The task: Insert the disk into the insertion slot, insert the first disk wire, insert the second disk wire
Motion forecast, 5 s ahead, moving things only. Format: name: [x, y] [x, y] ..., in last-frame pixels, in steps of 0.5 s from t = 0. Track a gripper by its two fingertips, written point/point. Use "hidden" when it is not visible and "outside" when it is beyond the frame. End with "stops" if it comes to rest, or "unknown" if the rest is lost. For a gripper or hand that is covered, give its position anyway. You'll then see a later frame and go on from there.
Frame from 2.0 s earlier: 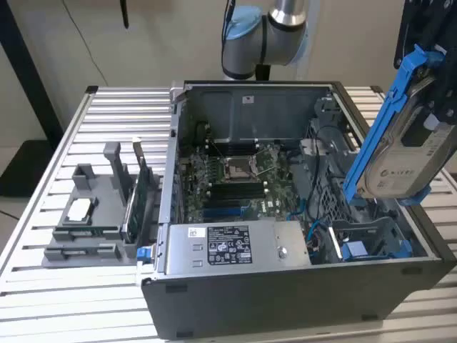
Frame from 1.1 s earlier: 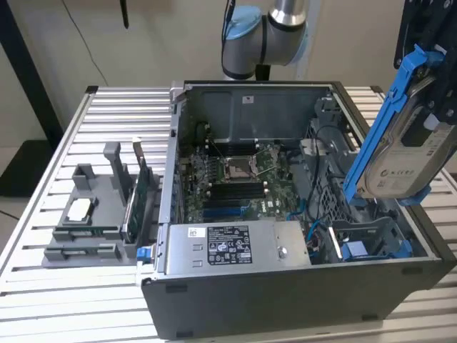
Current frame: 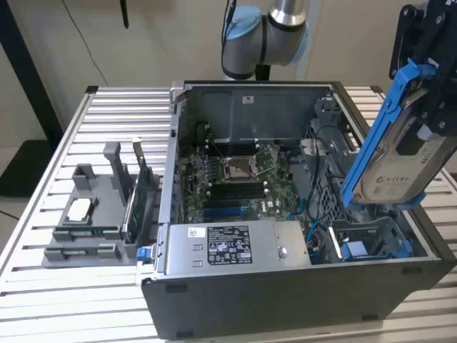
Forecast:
hard disk in blue caddy: [401, 142] [400, 149] [400, 155] [399, 157] [398, 159] [398, 161] [397, 164] [397, 168] [395, 172] [391, 178] [388, 184]
robot gripper: [402, 144]/[407, 154] [401, 150]/[406, 160] [400, 155]/[405, 164] [399, 158]/[404, 167] [399, 160]/[404, 169] [398, 162]/[403, 171] [397, 164]/[402, 174] [396, 167]/[401, 177] [394, 172]/[399, 181] [391, 177]/[396, 187] [388, 182]/[393, 191]

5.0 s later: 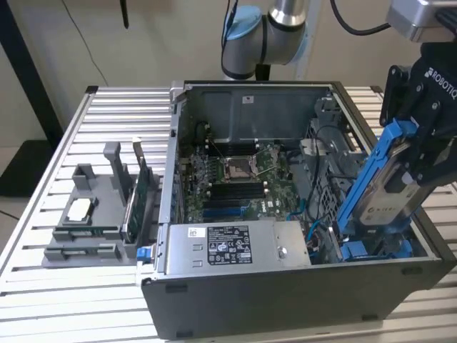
hard disk in blue caddy: [388, 184] [384, 190] [381, 195] [379, 200] [377, 204] [375, 207] [375, 208] [375, 208] [368, 225] [360, 247] [358, 252]
robot gripper: [388, 182]/[393, 191] [384, 188]/[389, 198] [381, 194]/[386, 203] [378, 199]/[383, 208] [375, 203]/[380, 212] [373, 206]/[378, 215] [373, 207]/[377, 217] [373, 207]/[377, 217] [370, 202]/[378, 218] [367, 195]/[379, 218] [368, 192]/[381, 216]

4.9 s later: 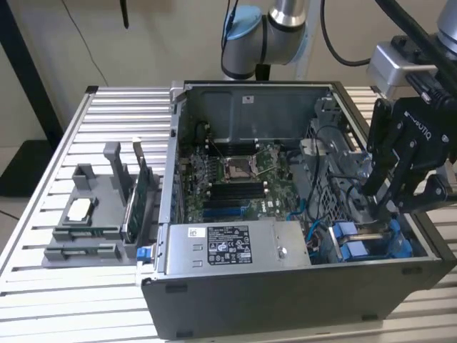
robot gripper: [368, 193]/[381, 217] [369, 190]/[383, 213] [369, 188]/[382, 211] [366, 188]/[379, 208] [363, 189]/[375, 206] [362, 190]/[375, 204] [362, 190]/[374, 203] stops

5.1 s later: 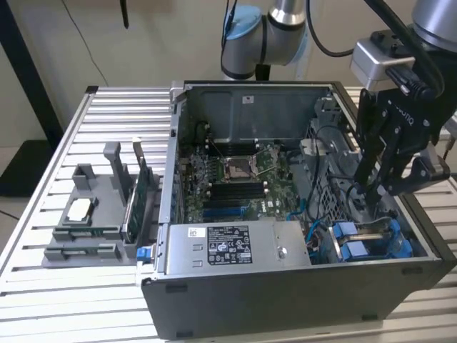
robot gripper: [360, 191]/[371, 203] [359, 186]/[369, 199] [358, 182]/[368, 196] [358, 177]/[366, 192] [357, 174]/[365, 189] [358, 178]/[363, 186] [359, 180]/[362, 185] [360, 183]/[363, 188] [361, 186]/[364, 191] stops

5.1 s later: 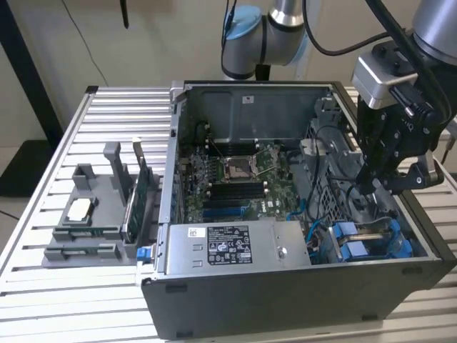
robot gripper: [362, 188]/[365, 193] [363, 189]/[366, 194] [364, 190]/[367, 195] [364, 190]/[367, 195] [365, 190]/[368, 195] [369, 192]/[372, 197] [372, 194]/[375, 199] [373, 196]/[376, 201] [373, 199]/[376, 204] stops

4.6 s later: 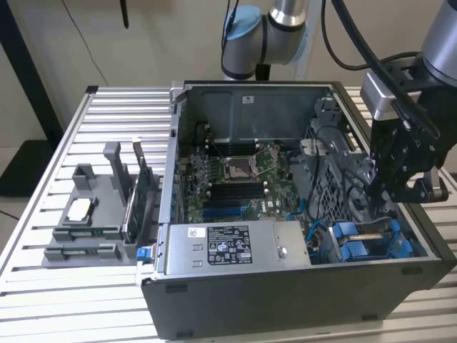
robot gripper: [373, 202]/[376, 207] [373, 203]/[376, 208] [373, 204]/[375, 209] [372, 205]/[375, 210] [372, 205]/[375, 210] [371, 206]/[374, 211] [370, 207]/[373, 212] [370, 208]/[372, 213] [369, 210]/[371, 215] [373, 212]/[376, 217] [377, 215]/[380, 220]

